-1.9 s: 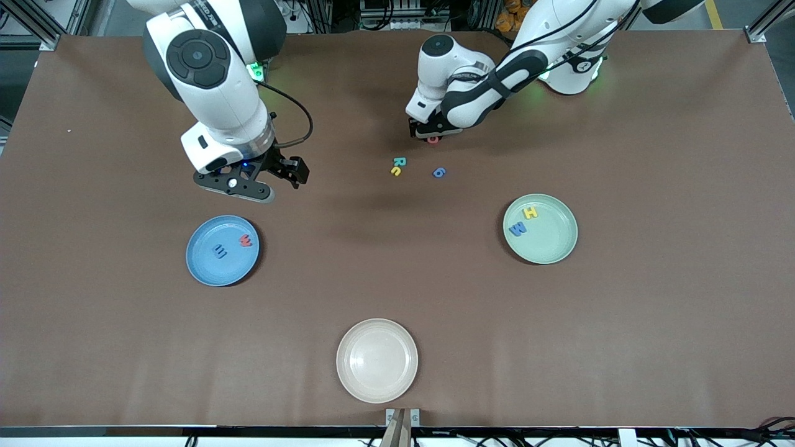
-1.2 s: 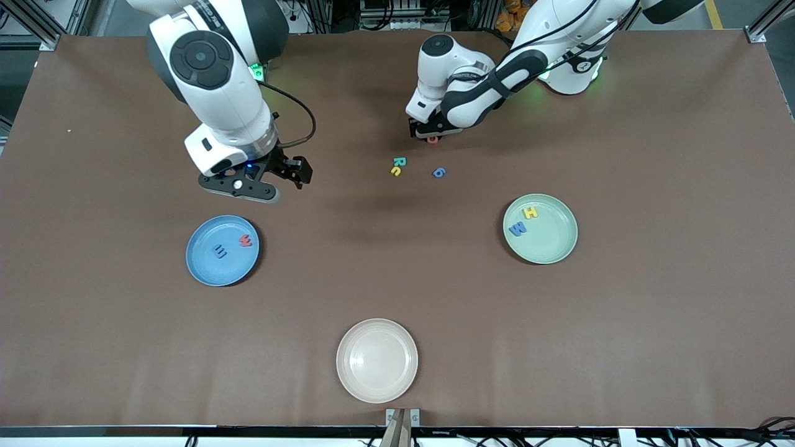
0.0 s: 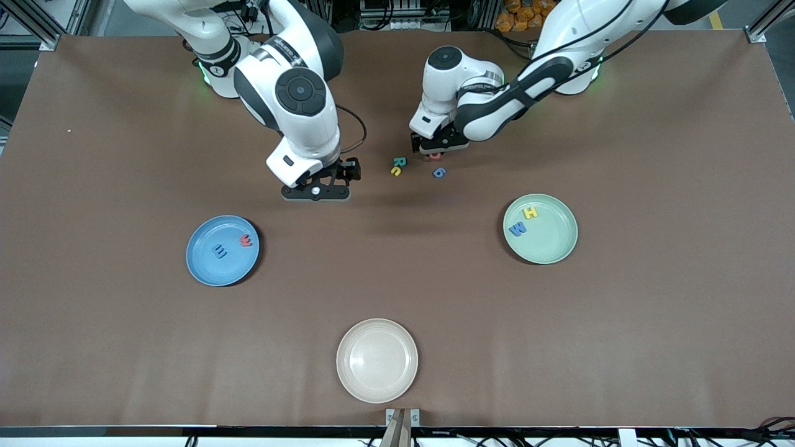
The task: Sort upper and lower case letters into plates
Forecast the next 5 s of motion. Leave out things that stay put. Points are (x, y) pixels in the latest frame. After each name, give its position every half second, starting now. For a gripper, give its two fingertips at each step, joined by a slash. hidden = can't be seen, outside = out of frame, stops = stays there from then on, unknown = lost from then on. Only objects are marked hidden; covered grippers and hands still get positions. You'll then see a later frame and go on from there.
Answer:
red letter Q: (435, 154) hidden hidden hidden hidden hidden hidden hidden hidden (538, 228) (538, 228)
robot's left gripper: (427, 155)/(440, 153) (451, 151)/(466, 150) (498, 171)/(513, 173) (533, 192)/(548, 197) (546, 218)/(561, 224) (534, 225)/(548, 231) (538, 228)/(552, 233) (537, 226)/(551, 232) (535, 225)/(552, 231) (539, 226)/(547, 229) (528, 214)/(555, 222)
robot's right gripper: (306, 182)/(345, 182) (308, 183)/(346, 183) (327, 185)/(362, 187) (367, 171)/(394, 176) (379, 170)/(402, 177) (381, 171)/(402, 177) (385, 171)/(403, 176) (388, 172)/(401, 176) (389, 173)/(400, 176) (380, 186)/(389, 188) (316, 211)/(325, 214)

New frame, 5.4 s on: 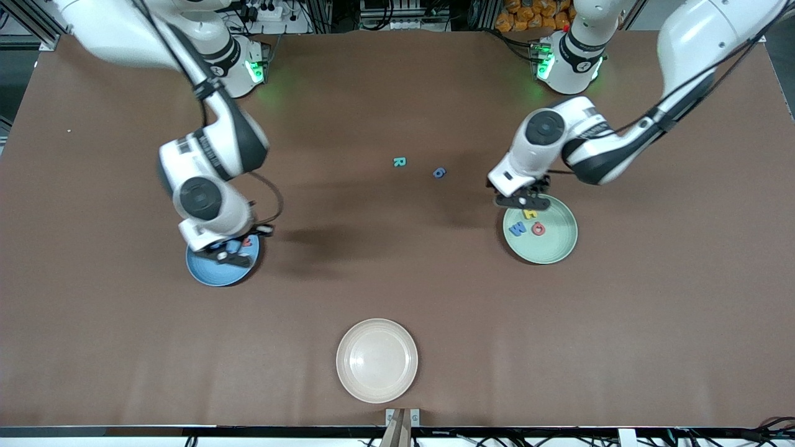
robot's left gripper: (498, 191)/(530, 194) (454, 166)/(486, 162) (440, 163)/(471, 157) (407, 158)/(436, 148) (385, 164)/(413, 154) (387, 168)/(415, 159) (388, 163)/(414, 156) (391, 161)/(406, 157) (391, 165)/(406, 160) stops
robot's right gripper: (247, 228)/(257, 231) (212, 239)/(222, 241) (199, 237)/(232, 245) (195, 200)/(235, 208) (158, 155)/(205, 156) (123, 148)/(172, 147) stops

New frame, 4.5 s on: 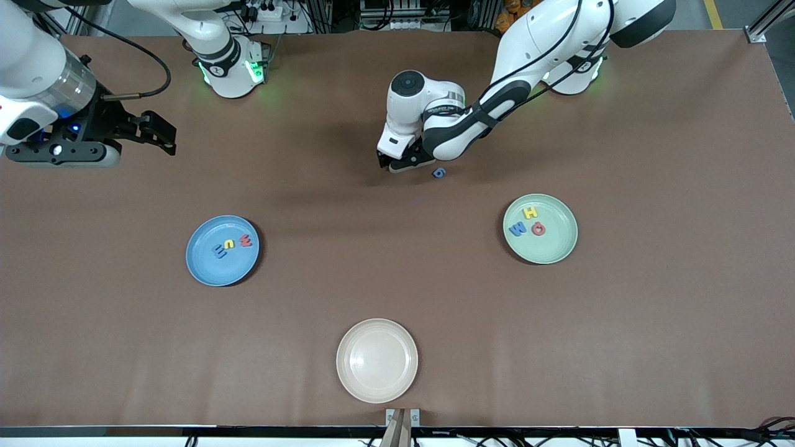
robot's left gripper: (391, 168)/(407, 164) (391, 168)/(407, 164) (391, 168)/(406, 164) (389, 167)/(405, 163) (389, 167)/(402, 163) (388, 167)/(401, 164) (388, 167)/(399, 163) (399, 161)/(412, 158) (432, 175)/(445, 175) (490, 193)/(504, 194) (524, 214)/(538, 215)
robot's right gripper: (123, 151)/(173, 151) (124, 151)/(173, 151) (124, 151)/(174, 151) (127, 151)/(176, 150) (127, 151)/(177, 150) (128, 151)/(177, 150) (128, 151)/(177, 150) (128, 151)/(178, 150) (148, 152)/(197, 152) (234, 159)/(278, 166) (320, 162)/(357, 175)

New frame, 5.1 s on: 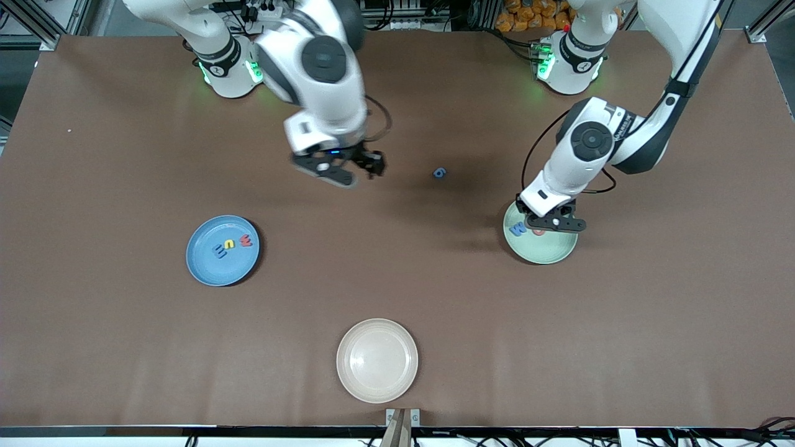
blue lowercase letter g: (439, 173) (439, 173) (439, 173) hidden hidden hidden hidden hidden hidden hidden (234, 257)
robot's left gripper: (527, 217)/(541, 218) (531, 218)/(545, 220) (532, 213)/(545, 215) (557, 216)/(570, 219) (555, 216)/(568, 219) (548, 213)/(579, 220) (574, 220)/(610, 226) (613, 222)/(656, 224) (654, 211)/(705, 212) (686, 203)/(733, 196) (685, 198)/(733, 192)
robot's right gripper: (334, 160)/(370, 175) (393, 159)/(419, 178) (407, 159)/(430, 178) (422, 160)/(442, 178) (428, 164)/(446, 180) (431, 169)/(441, 178) (420, 176)/(426, 182) (329, 198)/(338, 204) (230, 227)/(239, 232) (217, 248)/(227, 253) (185, 226)/(218, 242)

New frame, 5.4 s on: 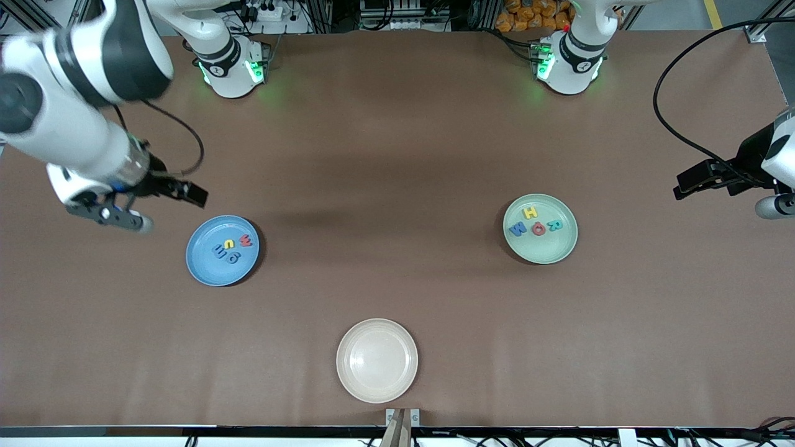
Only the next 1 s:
robot's right gripper: (161, 192)/(202, 202) (117, 165)/(165, 165) (82, 155)/(133, 151)

